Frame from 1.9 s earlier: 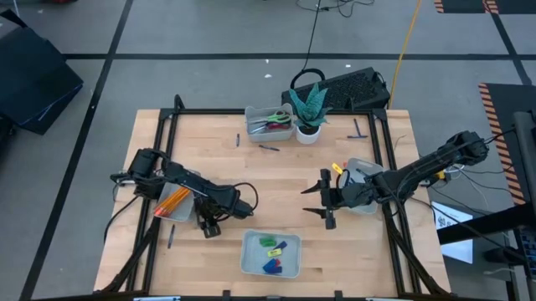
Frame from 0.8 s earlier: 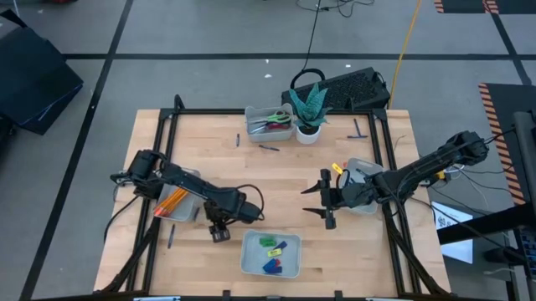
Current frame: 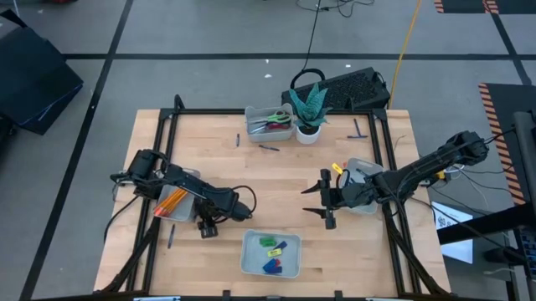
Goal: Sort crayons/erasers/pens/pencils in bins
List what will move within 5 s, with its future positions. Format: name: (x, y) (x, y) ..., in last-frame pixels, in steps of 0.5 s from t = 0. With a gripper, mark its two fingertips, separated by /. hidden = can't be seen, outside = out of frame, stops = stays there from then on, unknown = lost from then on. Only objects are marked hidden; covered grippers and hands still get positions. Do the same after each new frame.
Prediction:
blue crayon: (196, 215) (195, 217) hidden hidden hidden hidden hidden hidden hidden (284, 191) (284, 190)
robot's left gripper: (195, 212)/(197, 224) (203, 213)/(204, 226) (202, 216)/(200, 228) (197, 215)/(194, 231) (204, 205)/(194, 219) (219, 197)/(210, 209) (237, 189)/(228, 195) (241, 198)/(237, 200) (245, 201)/(245, 202) (283, 195)/(283, 196) (285, 191)/(285, 192)
robot's right gripper: (302, 207)/(301, 193) (302, 206)/(301, 192) (300, 201)/(300, 186) (299, 196)/(299, 181) (300, 197)/(300, 183) (300, 197)/(300, 183) (301, 198)/(301, 185) (302, 195)/(302, 182) (302, 192)/(302, 178) (289, 190)/(290, 177) (279, 195)/(280, 182)

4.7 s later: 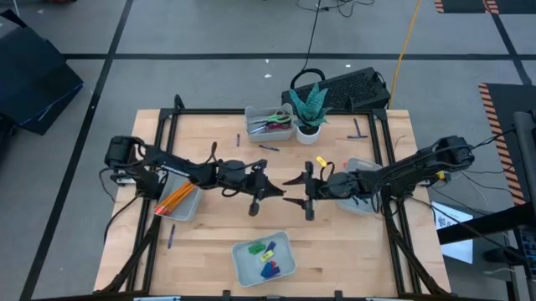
blue crayon: (284, 191) (284, 189) (283, 187) (283, 185) (284, 185) (282, 184) (281, 184) hidden (365, 174) (363, 183) (360, 198)
grey bin of crayons: (360, 186) (360, 186) (360, 186) (360, 186) (360, 186) (360, 186) (360, 186) (360, 186) (360, 186) (360, 193) (360, 205)
robot's left gripper: (284, 192)/(284, 193) (287, 189)/(287, 190) (287, 186)/(287, 187) (288, 184)/(288, 185) (288, 184)/(288, 186) (287, 187)/(287, 188) (265, 185)/(264, 196) (258, 189)/(260, 200) (257, 189)/(259, 200) (251, 195)/(255, 205) (251, 189)/(256, 199)
robot's right gripper: (283, 196)/(283, 183) (280, 193)/(281, 182) (281, 189)/(281, 183) (281, 187)/(282, 180) (281, 187)/(282, 179) (281, 184)/(281, 183) (297, 172)/(298, 171) (350, 184)/(351, 183) (345, 173)/(352, 167) (350, 155)/(358, 152) (345, 181)/(352, 177)

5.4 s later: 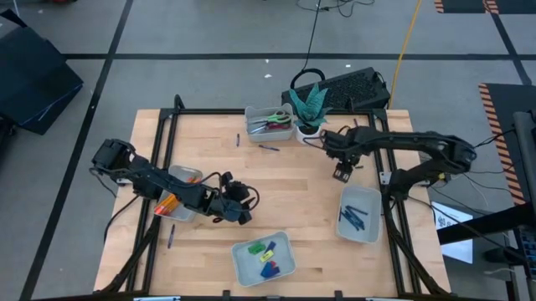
red eraser: hidden hidden hidden hidden (300, 178) (285, 204) (279, 209) (282, 209) (283, 216) (276, 252) hidden
robot's left gripper: (251, 187)/(256, 197) (251, 185)/(256, 195) (250, 184)/(256, 193) (258, 179)/(263, 190) (264, 174)/(268, 187) (272, 186)/(270, 199) (278, 205)/(270, 218) (282, 206)/(276, 216) (284, 217)/(283, 217) (276, 263)/(276, 264) (272, 260)/(271, 267)
robot's right gripper: (343, 167)/(346, 159) (347, 168)/(347, 160) (349, 167)/(348, 163) (335, 162)/(335, 159) (296, 181)/(295, 177) (288, 211)/(286, 207) (280, 211)/(279, 207) (280, 211)/(279, 208) (283, 217)/(279, 205) (300, 224)/(297, 204) (328, 175)/(334, 161)

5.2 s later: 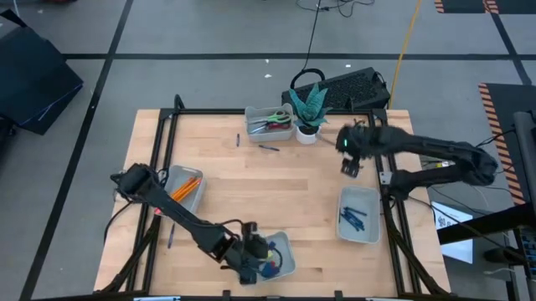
blue crayon: hidden hidden hidden (358, 139) hidden hidden hidden hidden hidden (354, 207) (354, 207)
robot's left gripper: (266, 249)/(266, 263) (241, 215)/(244, 227) (236, 205)/(238, 213) (236, 205)/(238, 213) (238, 206)/(241, 215) (242, 208)/(244, 217) (242, 208)/(244, 217) (242, 208)/(244, 217) (242, 208)/(244, 217) (246, 222)/(247, 231) (247, 230)/(244, 240)
robot's right gripper: (343, 160)/(348, 147) (354, 146)/(356, 137) (354, 138)/(355, 132) (353, 137)/(353, 137) (345, 144)/(345, 143) (344, 176)/(343, 175) (348, 212)/(348, 211) (349, 218)/(349, 211) (351, 164)/(352, 154) (363, 169)/(364, 162) (359, 169)/(359, 163)

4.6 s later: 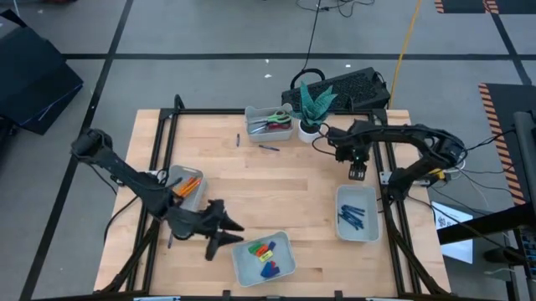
robot's right gripper: (361, 168)/(362, 160) (360, 170)/(360, 164) (356, 165)/(356, 165) (350, 169)/(350, 169) (358, 211)/(358, 211) (360, 215)/(363, 207) (349, 149)/(357, 143) (350, 125)/(359, 125) (354, 123)/(361, 124) (350, 123)/(355, 123) (353, 125)/(356, 124)

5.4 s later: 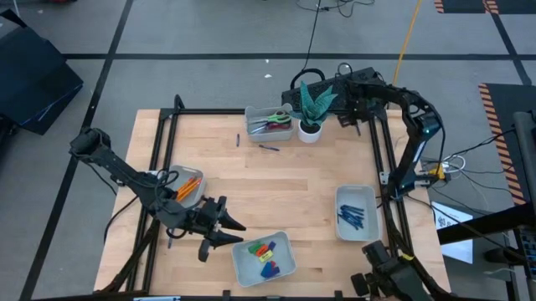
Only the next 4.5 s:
blue crayon: (357, 127) (357, 127) (359, 128) (360, 129) hidden hidden hidden (347, 195) stops
robot's right gripper: (354, 124)/(361, 121) (353, 131)/(357, 129) (353, 120)/(354, 120) (360, 133)/(361, 133) (360, 193)/(360, 192) (349, 215)/(350, 213) (347, 209)/(348, 203) (288, 174)/(291, 163) (270, 152)/(275, 144) (273, 155)/(275, 150)

